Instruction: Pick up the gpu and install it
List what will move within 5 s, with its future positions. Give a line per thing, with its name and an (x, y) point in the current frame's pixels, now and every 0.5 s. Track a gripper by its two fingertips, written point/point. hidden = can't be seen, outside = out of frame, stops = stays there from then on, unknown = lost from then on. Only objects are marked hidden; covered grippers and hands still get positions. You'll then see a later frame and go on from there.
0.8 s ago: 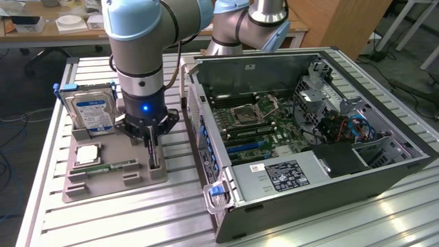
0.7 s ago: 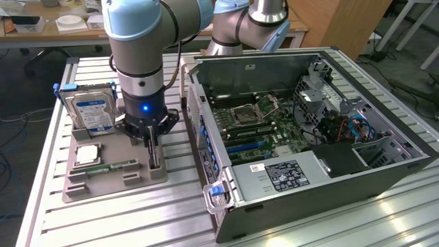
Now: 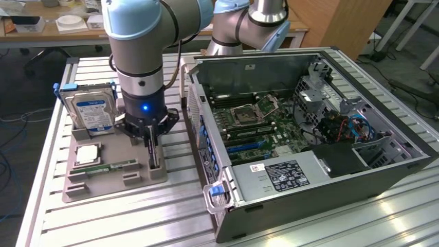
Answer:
graphics card: (151, 139) (150, 133) (148, 128) (147, 122) (146, 117) (145, 112) (144, 106) (143, 99) (142, 93) (141, 86) (140, 80)
gripper: (155, 143)/(148, 144) (154, 139)/(147, 140) (154, 133)/(146, 134) (153, 127)/(144, 128) (152, 121)/(143, 122) (151, 116)/(142, 117) (150, 110)/(141, 111) (149, 104)/(140, 105) (148, 99)/(139, 99) (147, 93)/(138, 94) (146, 87)/(137, 88)

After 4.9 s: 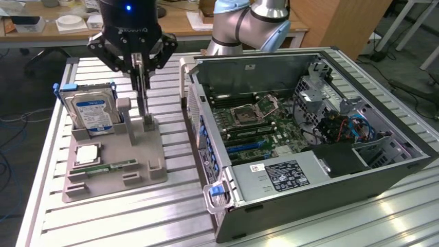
graphics card: (141, 81) (140, 76) (140, 73) (147, 72) (157, 71) (166, 71) (174, 71) (180, 70) (187, 70) (196, 70) (205, 69)
gripper: (146, 88)/(137, 89) (146, 83)/(136, 83) (145, 81)/(135, 82) (151, 80)/(141, 81) (161, 80)/(151, 80) (169, 79)/(159, 79) (177, 79)/(167, 80) (181, 80)/(172, 80) (188, 79)/(179, 80) (197, 78)/(188, 79) (205, 77)/(196, 78)

